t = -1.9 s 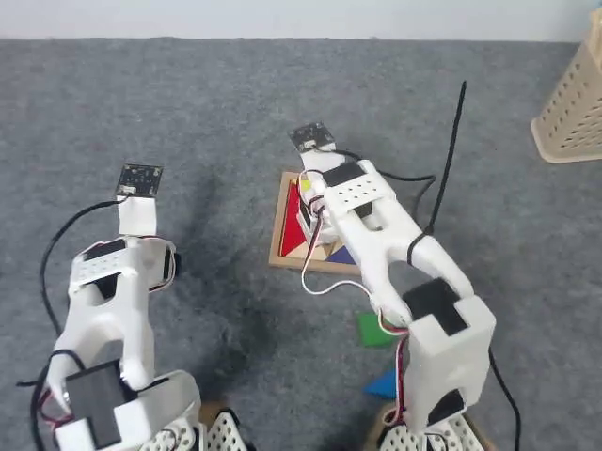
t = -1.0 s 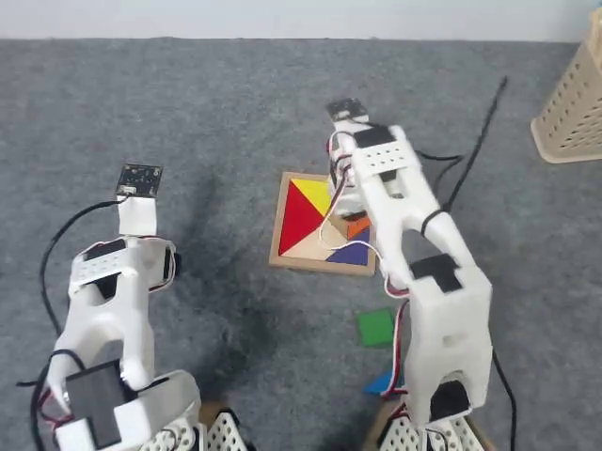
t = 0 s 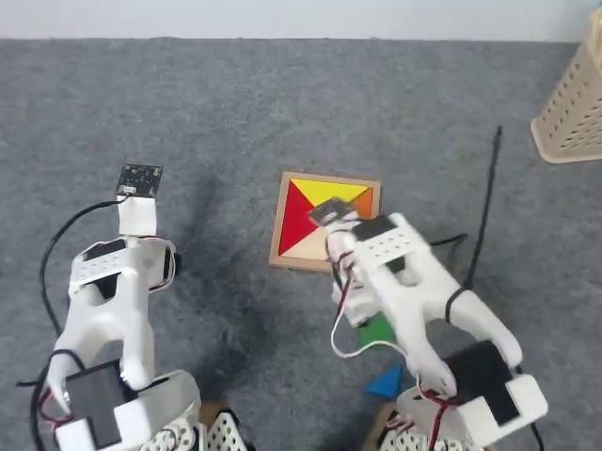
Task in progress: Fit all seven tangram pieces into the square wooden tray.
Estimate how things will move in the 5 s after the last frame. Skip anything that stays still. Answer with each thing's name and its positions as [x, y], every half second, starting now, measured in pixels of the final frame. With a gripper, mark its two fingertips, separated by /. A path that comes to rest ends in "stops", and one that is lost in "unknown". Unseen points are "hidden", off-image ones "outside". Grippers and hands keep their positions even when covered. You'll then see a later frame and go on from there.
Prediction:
green square piece: [376, 328] [373, 334] [377, 274] [343, 236] [326, 236] stops
small blue triangle piece: [387, 384] [387, 384] [387, 384] [387, 384] [387, 384] [387, 384] [387, 384] [387, 384] [388, 385] [382, 377] [375, 374]
right gripper: [359, 324]/[381, 313] [351, 337]/[377, 321] [357, 273]/[384, 261] [326, 234]/[351, 223] [310, 237]/[332, 223] [308, 234]/[332, 219] [341, 295]/[355, 277] [384, 372]/[385, 351] [391, 390]/[391, 370] [380, 377]/[389, 362] [375, 375]/[384, 360]

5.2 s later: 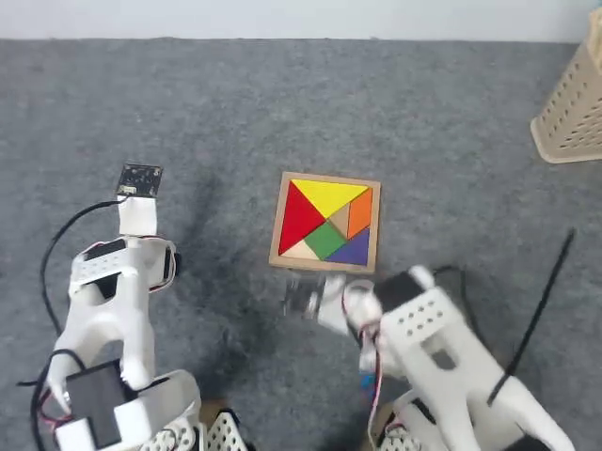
small blue triangle piece: [373, 376] hidden hidden hidden [313, 223] [307, 223] [301, 224] [301, 223] [303, 223] [308, 229] [312, 237]
right gripper: [375, 380]/[381, 364] [375, 386]/[378, 371] [352, 330]/[359, 321] [328, 275]/[341, 270] [305, 219]/[322, 220] [290, 213]/[317, 209] [275, 206]/[312, 198] [282, 212]/[311, 203] [295, 221]/[309, 212] [298, 218]/[310, 210] [307, 222]/[317, 215]

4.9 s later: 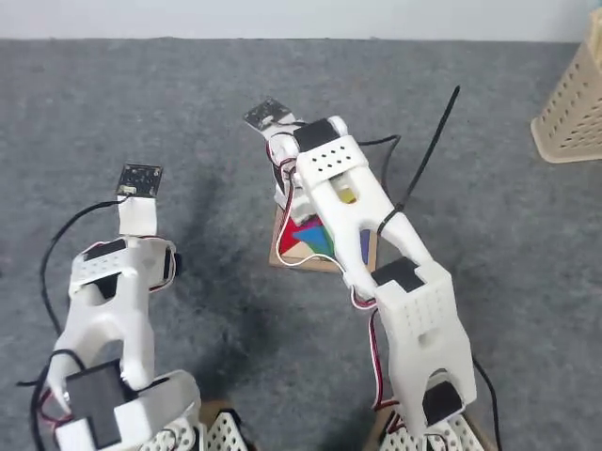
small blue triangle piece: [312, 237] [312, 237] [312, 237] [309, 240] [308, 241] [305, 245] [301, 250] stops
left gripper: [166, 264]/[177, 264] [166, 264]/[177, 264] [166, 264]/[177, 264] [166, 264]/[177, 264] [166, 264]/[177, 264] [166, 264]/[177, 264] [165, 264]/[176, 264] [167, 265]/[179, 265] [183, 273]/[194, 275] [191, 297]/[203, 300] [193, 302]/[204, 304]
right gripper: [303, 224]/[313, 216] [320, 221]/[331, 215] [326, 235]/[338, 228] [324, 238]/[335, 232] [323, 240]/[334, 234] [321, 241]/[332, 235] [323, 246]/[336, 240] [360, 268]/[376, 261] [424, 306]/[436, 302] [441, 315]/[453, 313] [448, 317]/[460, 316]

